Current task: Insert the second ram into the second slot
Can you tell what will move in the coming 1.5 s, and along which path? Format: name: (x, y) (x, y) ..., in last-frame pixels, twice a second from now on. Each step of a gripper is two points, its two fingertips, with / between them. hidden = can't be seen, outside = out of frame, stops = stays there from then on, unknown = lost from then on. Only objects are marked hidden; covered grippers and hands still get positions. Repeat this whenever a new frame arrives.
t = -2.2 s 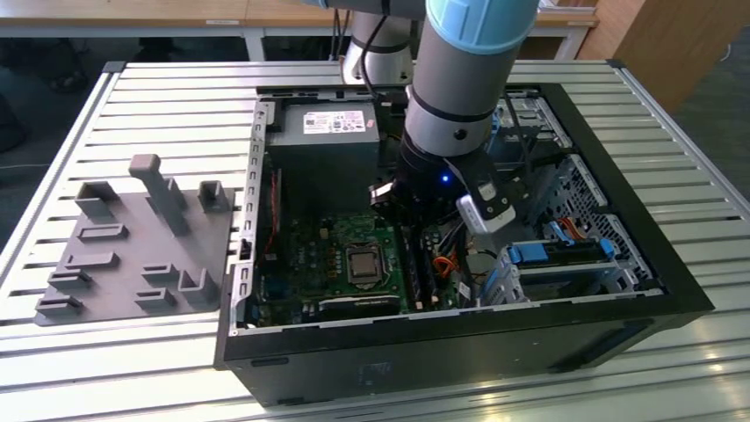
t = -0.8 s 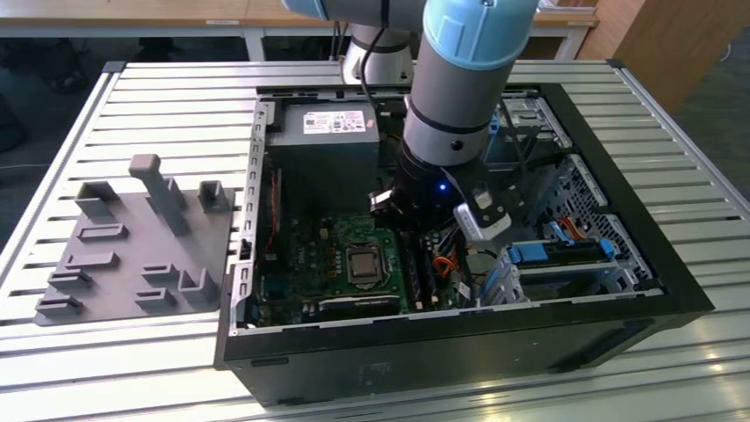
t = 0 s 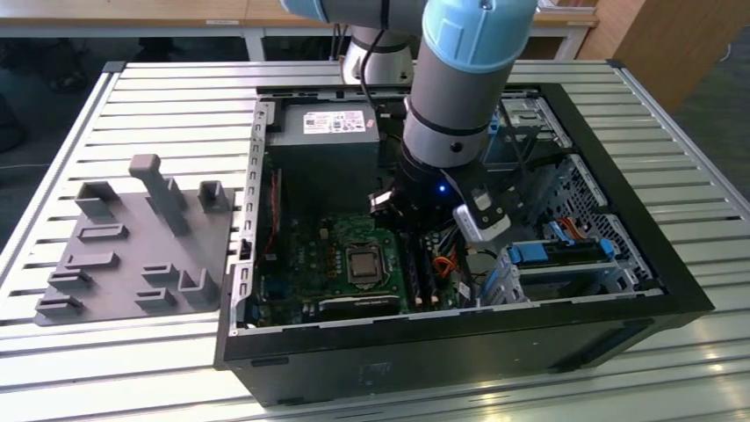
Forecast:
gripper: (412, 245)/(412, 245) (414, 239)/(413, 239) (415, 233)/(414, 233) (416, 230)/(415, 230)

